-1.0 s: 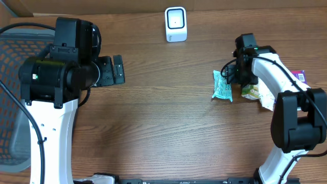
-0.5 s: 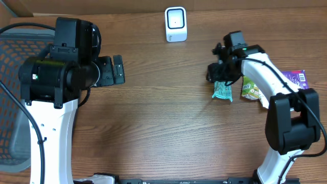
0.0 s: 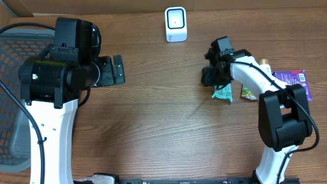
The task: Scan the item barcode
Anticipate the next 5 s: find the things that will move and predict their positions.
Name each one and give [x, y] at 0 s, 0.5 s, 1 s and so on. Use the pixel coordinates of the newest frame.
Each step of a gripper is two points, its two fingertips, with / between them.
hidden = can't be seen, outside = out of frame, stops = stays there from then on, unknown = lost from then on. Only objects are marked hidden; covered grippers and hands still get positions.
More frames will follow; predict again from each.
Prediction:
teal packet: [222, 86] [234, 87] [245, 89] stops
green pouch: [250, 84] [257, 84] [264, 84] stops
white tube with gold cap: [266, 85] [273, 86] [280, 86] stops
purple package: [292, 86] [299, 88] [306, 90] stops
robot's right gripper: [204, 83]/[212, 82] [223, 83]/[234, 83] [220, 79]/[239, 77] [235, 65]/[267, 55] [258, 85]/[297, 73] [260, 66]/[300, 58] [248, 85]/[282, 79] [239, 103]/[268, 96] [233, 108]/[260, 101] stops

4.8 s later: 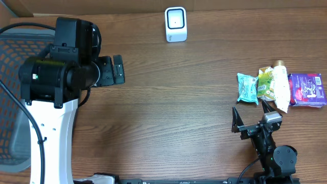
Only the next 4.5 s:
robot's left gripper: [87, 75]/[120, 70] [87, 70]/[120, 65] [78, 75]/[108, 69] [90, 93]/[120, 95] [94, 103]/[123, 106] [97, 106]/[125, 110] stops

